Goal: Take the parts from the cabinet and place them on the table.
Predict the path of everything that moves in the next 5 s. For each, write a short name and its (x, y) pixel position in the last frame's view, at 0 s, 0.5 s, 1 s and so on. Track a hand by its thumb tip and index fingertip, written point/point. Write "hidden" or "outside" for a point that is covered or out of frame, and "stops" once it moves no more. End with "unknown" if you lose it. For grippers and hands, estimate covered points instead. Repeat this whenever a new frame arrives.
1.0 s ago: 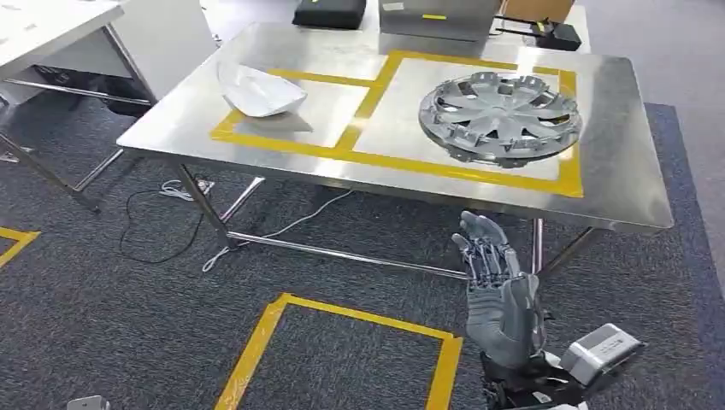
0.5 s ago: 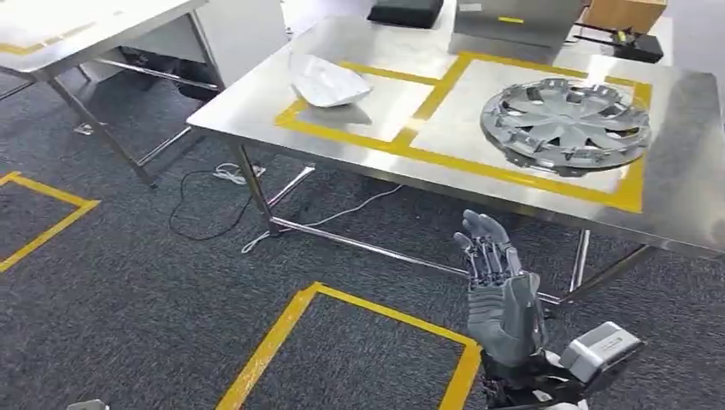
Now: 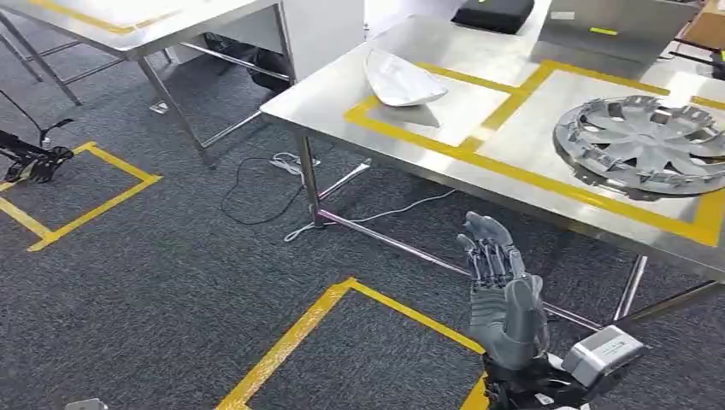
human hand: outside outside outside (96, 120)/(107, 119) (179, 102)/(189, 104) (263, 85)/(271, 88) (343, 82)/(349, 86) (425, 82)/(429, 86) (508, 93)/(512, 98) (592, 109)/(596, 114) (668, 135)/(669, 140)

